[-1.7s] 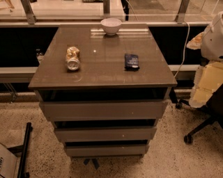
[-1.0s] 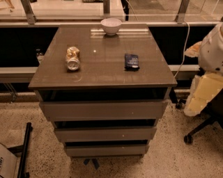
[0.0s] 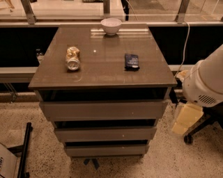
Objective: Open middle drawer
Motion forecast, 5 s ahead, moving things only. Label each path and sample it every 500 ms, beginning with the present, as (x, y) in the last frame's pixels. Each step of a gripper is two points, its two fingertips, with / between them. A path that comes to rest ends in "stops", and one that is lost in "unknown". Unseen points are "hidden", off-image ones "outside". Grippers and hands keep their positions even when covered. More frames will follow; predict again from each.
robot gripper: (175, 74)/(175, 134) (170, 92)/(163, 146) (167, 109)/(156, 155) (164, 122)/(150, 160) (161, 126)/(147, 161) (150, 127)/(136, 162) (144, 127)/(129, 161) (140, 126)/(125, 157) (137, 123)/(123, 150) (137, 121)/(122, 144) (134, 122)/(123, 139)

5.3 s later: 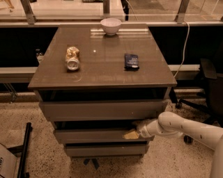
grey cabinet drawer: (105, 132) (105, 137) (105, 138) (105, 136) (105, 136) (105, 137) (105, 139) (105, 139) (105, 141) (105, 143) (105, 144)
robot gripper: (133, 123)/(124, 137) (131, 133)/(126, 142) (132, 132)/(126, 146) (135, 127)/(124, 151) (134, 127)/(124, 148) (131, 131)/(125, 144) (130, 136)/(126, 146) (131, 135)/(126, 148) (134, 135)/(126, 155) (137, 134)/(125, 161) (137, 134)/(126, 166)

